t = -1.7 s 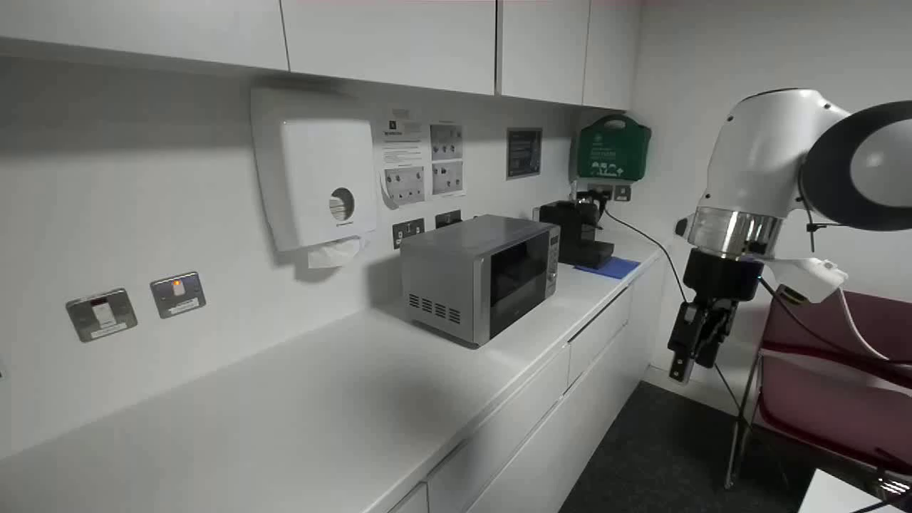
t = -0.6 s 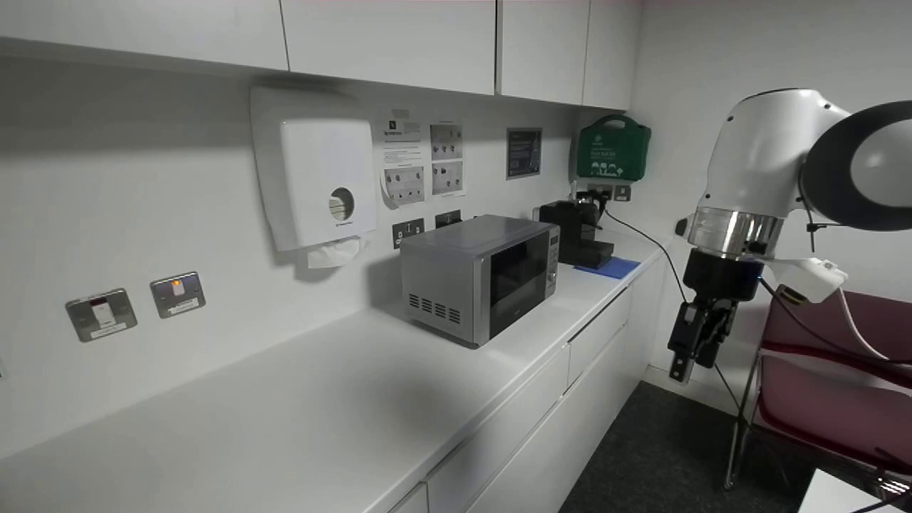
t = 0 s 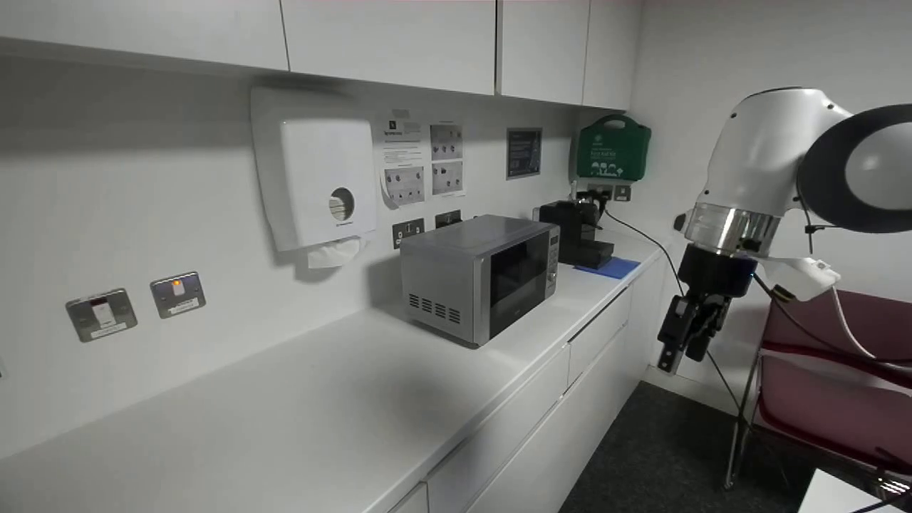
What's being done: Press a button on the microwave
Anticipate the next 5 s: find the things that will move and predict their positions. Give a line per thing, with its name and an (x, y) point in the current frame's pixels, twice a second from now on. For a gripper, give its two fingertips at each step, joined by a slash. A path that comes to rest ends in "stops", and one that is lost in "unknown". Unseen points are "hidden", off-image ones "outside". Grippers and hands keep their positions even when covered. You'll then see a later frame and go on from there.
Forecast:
gripper: (690, 358)/(664, 372) (662, 320)/(625, 316) (650, 269)/(612, 251) (645, 250)/(609, 228) (645, 250)/(609, 228) (647, 247)/(617, 221) (632, 248)/(612, 220) stops

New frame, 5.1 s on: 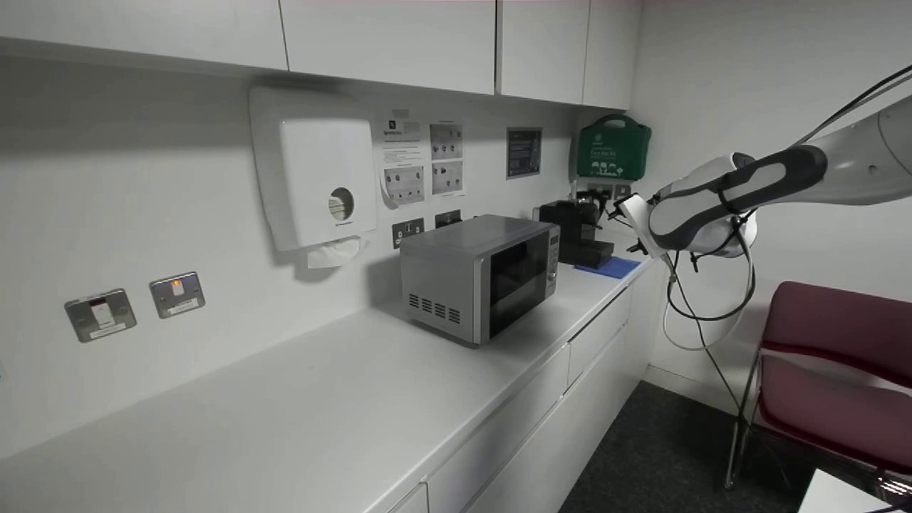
gripper: (628, 248)/(610, 219) (628, 248)/(610, 219) (628, 248)/(610, 219) (616, 237)/(601, 207) (616, 202)/(610, 170) (572, 226)/(568, 194) (548, 253)/(540, 222) (572, 243)/(564, 213) (574, 246)/(567, 216) (583, 253)/(575, 224) (593, 265)/(585, 238)

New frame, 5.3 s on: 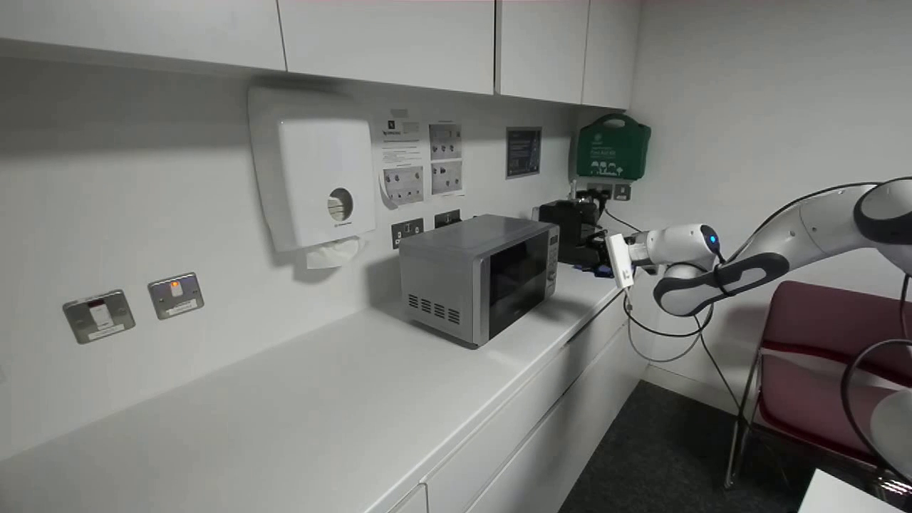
gripper: (580, 268)/(575, 249) (571, 259)/(571, 257) (566, 254)/(566, 254) (556, 252)/(556, 252) (553, 252)/(553, 252) (554, 253)/(554, 253) (551, 254)/(551, 254) (550, 253)/(550, 253) (551, 253)/(551, 253) (553, 250)/(553, 250) (570, 235)/(570, 235)

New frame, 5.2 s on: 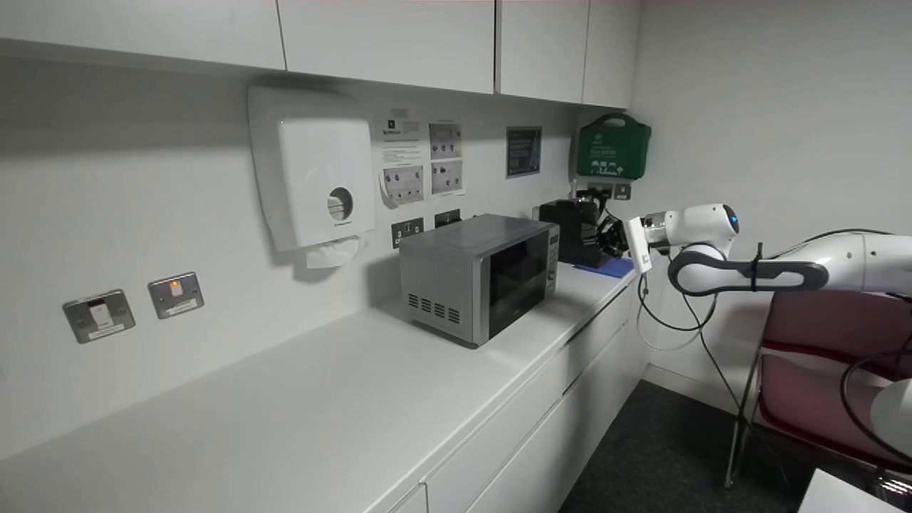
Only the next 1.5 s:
gripper: (583, 243)/(583, 243) (619, 265)/(619, 265) (640, 287)/(640, 287) (653, 295)/(649, 292)

